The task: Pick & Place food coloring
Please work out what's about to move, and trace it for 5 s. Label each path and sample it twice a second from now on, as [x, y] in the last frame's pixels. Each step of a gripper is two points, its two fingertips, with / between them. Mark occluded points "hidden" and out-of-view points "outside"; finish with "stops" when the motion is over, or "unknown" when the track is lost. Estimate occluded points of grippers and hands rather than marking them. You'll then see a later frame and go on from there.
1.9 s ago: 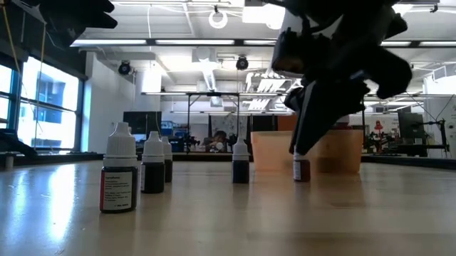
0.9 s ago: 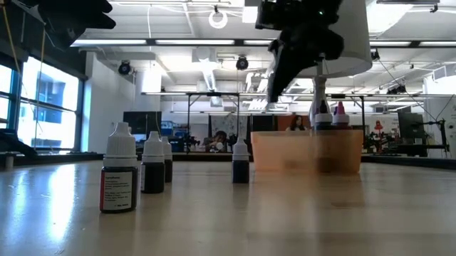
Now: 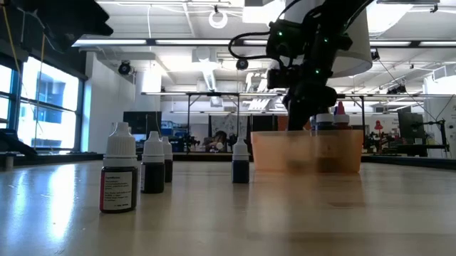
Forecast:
small red food coloring bottle: [297, 161] [308, 166] stops
small dark food coloring bottle: [165, 159] [165, 159] [165, 159] [165, 159] [166, 159] [166, 159] hidden hidden hidden [271, 164] [271, 164]
robot's left gripper: [113, 28]/[110, 16] [149, 71]/[149, 62] [168, 129]/[167, 125] [169, 149]/[168, 146] [168, 152]/[168, 150] [174, 174]/[175, 173] [209, 144]/[211, 142] [282, 105]/[286, 102] [284, 133]/[288, 132] [282, 110]/[291, 105] [223, 31]/[227, 23]
robot's right gripper: [289, 141]/[288, 140] [277, 89]/[276, 90] [322, 33]/[321, 35] [356, 71]/[355, 71] [352, 92]/[351, 93] [352, 93]/[350, 94] [351, 92]/[350, 93] [350, 92]/[349, 92] [351, 86]/[348, 88] [359, 81]/[348, 88] [366, 87]/[352, 95]

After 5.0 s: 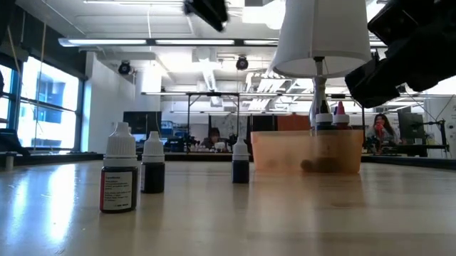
robot's left gripper: [223, 31]/[227, 23] [72, 39]/[72, 28] outside outside outside outside outside outside outside outside outside
robot's right gripper: [366, 87]/[352, 95] [377, 82]/[358, 92] [379, 93]/[359, 100] [381, 98]/[361, 105] [381, 104]/[361, 109] [381, 105]/[361, 111] [383, 108]/[363, 113] stops

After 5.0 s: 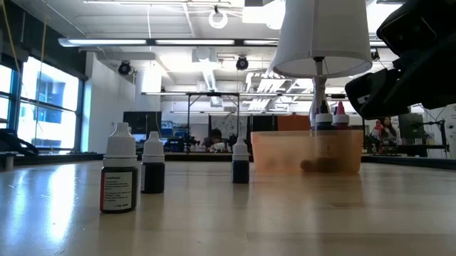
small dark food coloring bottle: hidden hidden hidden hidden [283, 151] [271, 165] [270, 165] [269, 165] [269, 165] [267, 165] [265, 165]
robot's left gripper: outside [134, 135]/[138, 134] [265, 82]/[269, 79] [290, 133]/[295, 131] [289, 138]/[298, 136] [291, 70]/[300, 59] [298, 15]/outside outside outside outside [171, 28]/[179, 22]
robot's right gripper: [383, 109]/[363, 114] [384, 108]/[364, 114] [385, 110]/[364, 115] [390, 125]/[369, 128] [411, 106]/[384, 112] outside outside outside [280, 65]/[282, 65] [268, 122]/[270, 120] [280, 99]/[280, 96]

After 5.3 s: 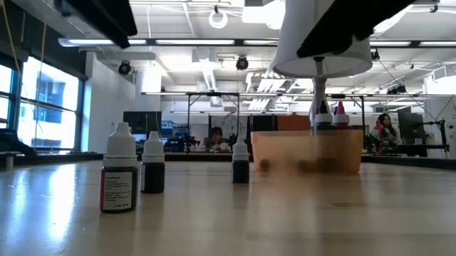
small dark food coloring bottle: [152, 163] [152, 163] [152, 163] [152, 163] [153, 163] hidden [283, 147] [285, 156] [286, 164] stops
robot's left gripper: [131, 47]/[138, 36] [170, 113]/[170, 94] [178, 174]/[175, 169] [176, 188]/[174, 180] [170, 194]/[167, 193] [285, 89]/[292, 85] [292, 126]/[297, 123] [288, 139]/[296, 135] [309, 78]/[318, 62] outside outside
robot's right gripper: [301, 49]/[297, 55] [353, 56]/[339, 68] [358, 72]/[344, 82] [356, 67]/[342, 78] [356, 67]/[342, 78] [368, 70]/[352, 82] outside/[416, 58] outside outside/[452, 45] outside outside

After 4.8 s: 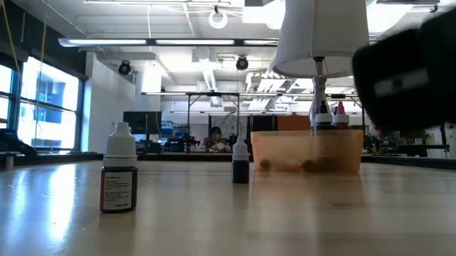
small dark food coloring bottle: [241, 161] [241, 161] [241, 161] [241, 161] [241, 161] [241, 161] [241, 161] hidden hidden [281, 163] [281, 164]
robot's left gripper: outside outside outside [84, 43]/[83, 26] [110, 72]/[118, 61] [107, 89]/[116, 80] [107, 89]/[115, 80] [107, 89]/[115, 80] [106, 89]/[114, 79] [135, 90]/[146, 85] [210, 124]/[215, 125]
robot's right gripper: outside outside outside/[243, 6] [247, 92]/[248, 91] [243, 93]/[243, 93] [224, 121]/[226, 123] [229, 175]/[231, 173] [233, 89]/[235, 89] [277, 122]/[279, 121] [274, 115]/[277, 114] [303, 28]/[301, 39]

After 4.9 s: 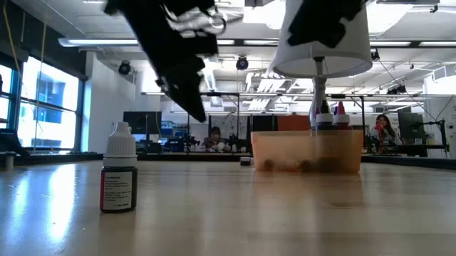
robot's left gripper: [198, 117]/[203, 120] [237, 139]/[242, 138] [244, 153]/[249, 154] [244, 151]/[247, 152] [223, 149]/[223, 149] [227, 125]/[228, 125] [185, 99]/[185, 95] [147, 102]/[145, 97] [127, 105]/[122, 102] stops
robot's right gripper: [287, 37]/[286, 45] [345, 41]/[340, 52] [349, 51]/[342, 63] [349, 38]/[342, 52] [355, 36]/[346, 51] [329, 48]/[324, 57] [269, 78]/[272, 79] [234, 112]/[236, 112] [238, 145]/[243, 143] [240, 145]/[245, 143] [241, 159]/[247, 156]

